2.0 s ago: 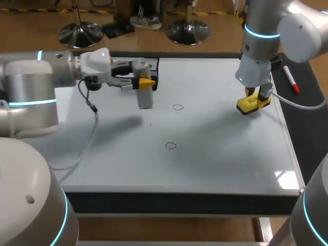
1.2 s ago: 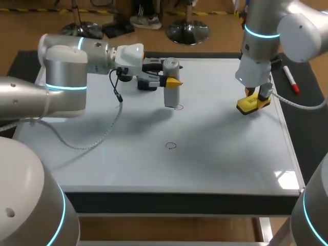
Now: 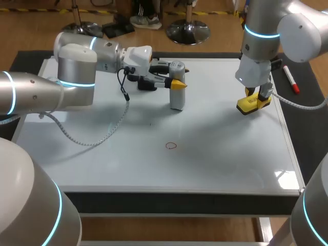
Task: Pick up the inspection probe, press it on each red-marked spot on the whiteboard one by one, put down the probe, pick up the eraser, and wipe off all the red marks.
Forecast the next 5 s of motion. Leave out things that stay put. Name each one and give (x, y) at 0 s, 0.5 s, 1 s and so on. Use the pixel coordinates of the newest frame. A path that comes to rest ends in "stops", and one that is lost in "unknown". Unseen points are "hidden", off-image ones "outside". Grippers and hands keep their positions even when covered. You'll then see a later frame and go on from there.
grey cylindrical inspection probe: (177, 86) (178, 85) (179, 84) (178, 74) (178, 61) (180, 55) (182, 50) (184, 44) hidden hidden (184, 44)
yellow whiteboard eraser: (253, 104) (253, 104) (253, 104) (253, 104) (253, 104) (253, 104) (253, 104) (253, 104) (229, 104) (203, 105) (181, 105)
robot's left gripper: (184, 76) (184, 76) (184, 76) (186, 65) (184, 52) (187, 39) (190, 35) stops
robot's right gripper: (255, 101) (255, 101) (255, 101) (255, 101) (255, 101) (255, 101) (255, 101) (255, 101) (244, 99) (205, 100) (182, 101)

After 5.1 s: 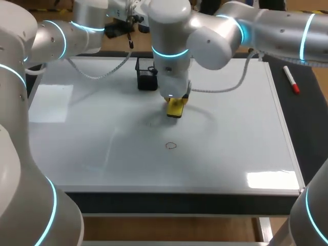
grey cylindrical inspection probe: (184, 44) (184, 44) (184, 44) hidden hidden (184, 44) (184, 44) (184, 44) (185, 45) (186, 47) (186, 51)
yellow whiteboard eraser: (176, 105) (168, 105) (170, 106) (179, 106) (192, 104) (207, 95) (227, 92) (240, 92) stops
robot's left gripper: (191, 34) (191, 34) (191, 34) (191, 34) (191, 34) (191, 34) (191, 34) (191, 34) (191, 34) (191, 34) (194, 41)
robot's right gripper: (177, 101) (169, 101) (171, 103) (181, 102) (193, 103) (208, 92) (229, 89) (242, 90) stops

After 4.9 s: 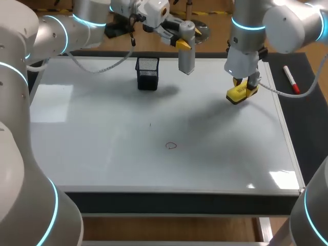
grey cylindrical inspection probe: (187, 48) (184, 65) (181, 83) (174, 102) (169, 117) (169, 124) (169, 125) (169, 124) (170, 123) (167, 120) (154, 106)
robot's left gripper: (194, 39) (192, 52) (188, 73) (178, 98) (175, 112) (176, 118) (175, 118) (177, 117) (177, 117) (176, 115) (162, 99)

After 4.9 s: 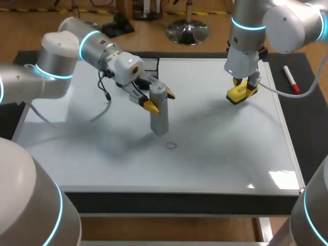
grey cylindrical inspection probe: (159, 109) (137, 93) (116, 79) (101, 73) stops
yellow whiteboard eraser: (242, 92) (242, 92) (242, 92) (242, 92) (242, 92) (238, 94) (220, 104) (200, 118) (179, 132) (162, 143) (159, 146)
robot's left gripper: (166, 102) (143, 84) (122, 71) (107, 65) stops
robot's right gripper: (243, 90) (243, 90) (243, 90) (243, 90) (243, 90) (242, 90) (222, 103) (203, 116) (180, 129) (162, 139) (159, 142)

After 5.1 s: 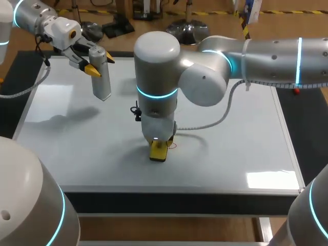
yellow whiteboard eraser: (159, 147) (165, 147) (175, 146) (182, 143) (182, 135) (183, 128) (184, 123) (189, 111) (197, 94) (194, 86) (190, 81)
robot's right gripper: (160, 143) (165, 143) (177, 143) (183, 140) (183, 125) (184, 119) (185, 119) (191, 105) (197, 91) (194, 84) (190, 79)

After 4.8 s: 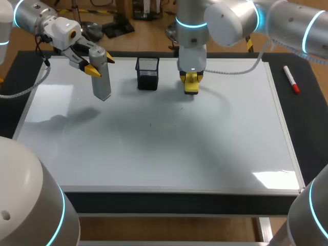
grey cylindrical inspection probe: (100, 73) (100, 73) (100, 73) (100, 73) (100, 73) (100, 73) (100, 73) (100, 73) (100, 73) (101, 71) (106, 62)
robot's left gripper: (105, 65) (105, 65) (105, 65) (105, 65) (105, 65) (105, 65) (105, 65) (105, 65) (105, 65) (106, 63) (113, 53)
robot's right gripper: (191, 80) (189, 79) (189, 80) (191, 77) (198, 66) (205, 48) (205, 30) (204, 26) stops

